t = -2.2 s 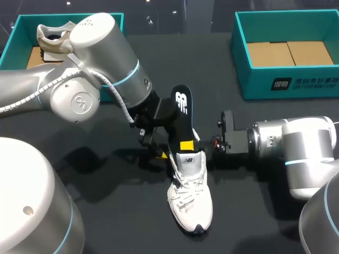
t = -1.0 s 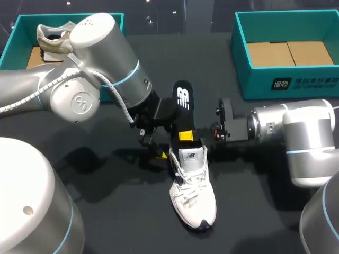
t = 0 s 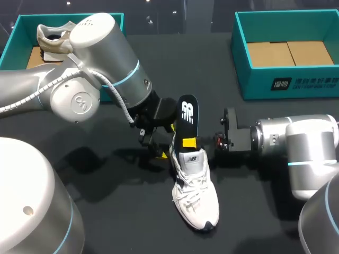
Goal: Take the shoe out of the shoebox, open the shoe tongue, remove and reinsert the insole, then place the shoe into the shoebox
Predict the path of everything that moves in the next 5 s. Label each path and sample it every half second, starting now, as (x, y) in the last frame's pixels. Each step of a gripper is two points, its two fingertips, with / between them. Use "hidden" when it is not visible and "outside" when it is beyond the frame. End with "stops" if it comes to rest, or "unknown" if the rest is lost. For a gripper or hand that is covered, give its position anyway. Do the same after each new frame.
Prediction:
black insole: (189, 146) (189, 146) (190, 146) (191, 152) (192, 157) (192, 159) (191, 162) (191, 165) (191, 166) (192, 170) (192, 172)
robot's right gripper: (182, 144)/(182, 143) (180, 147)/(181, 146) (179, 138)/(179, 136) (181, 139)/(181, 139) (179, 149)/(179, 148) (179, 136)/(180, 135) (182, 137)/(182, 137) (180, 148)/(180, 148) (178, 140)/(180, 139) (184, 139)/(185, 139) (182, 146)/(182, 146)

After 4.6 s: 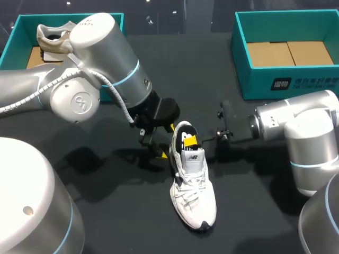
robot's left gripper: (170, 134)/(164, 158) (170, 134)/(164, 158) (170, 134)/(164, 158) (170, 134)/(164, 158) (170, 133)/(164, 156) (163, 128)/(155, 152) (153, 120)/(141, 143) (141, 107)/(123, 128) (128, 91)/(106, 110) (125, 88)/(100, 105) (111, 77)/(86, 94)
robot's right gripper: (184, 144)/(184, 144) (180, 143)/(182, 142) (184, 136)/(185, 136) (182, 148)/(182, 148) (180, 140)/(184, 140) (184, 140)/(189, 140) (195, 138)/(201, 139) (213, 133)/(219, 136) (228, 125)/(228, 125) (218, 123)/(218, 123) (201, 129)/(201, 129)

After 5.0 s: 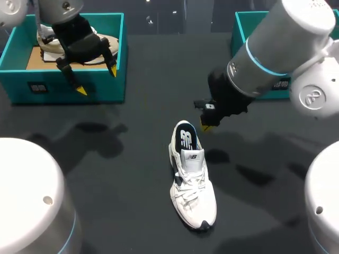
robot's left gripper: (111, 77)/(86, 94) (104, 74)/(79, 90) stops
robot's right gripper: (201, 129)/(201, 129) (190, 133)/(190, 133) (184, 137)/(184, 137) (182, 141)/(182, 141) (185, 141)/(185, 141) (188, 152)/(188, 152) (190, 160)/(190, 160) (189, 146)/(189, 146) (184, 137)/(184, 137) (183, 133)/(183, 133) (186, 145)/(186, 145)

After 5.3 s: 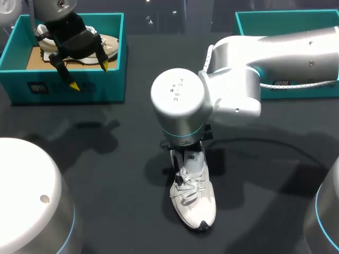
robot's right gripper: (188, 153)/(188, 153) (189, 150)/(189, 150) (189, 138)/(189, 138) (186, 149)/(186, 149) (193, 150)/(193, 150) (195, 145)/(195, 145) (193, 155)/(193, 155) (194, 161)/(194, 161) (189, 148)/(190, 148) (190, 144)/(190, 144) (192, 163)/(192, 163)

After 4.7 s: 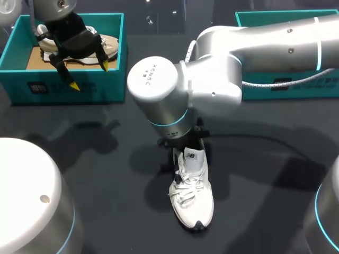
robot's right gripper: (190, 153)/(190, 153) (193, 161)/(193, 161) (188, 146)/(188, 146) (186, 145)/(186, 145) (189, 140)/(189, 140) (184, 136)/(184, 136) (192, 145)/(192, 144) (195, 145)/(195, 145) (200, 148)/(200, 148) (196, 151)/(196, 151) (192, 153)/(192, 153)

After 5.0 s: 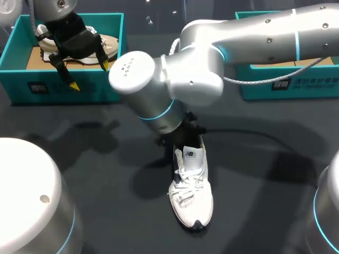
robot's right gripper: (192, 153)/(192, 153) (191, 150)/(191, 150) (191, 142)/(191, 142) (196, 152)/(196, 152) (193, 160)/(193, 160) (190, 153)/(190, 153) (184, 142)/(184, 142) (188, 152)/(188, 152) (190, 166)/(190, 166) (188, 157)/(188, 157) (186, 151)/(186, 151)

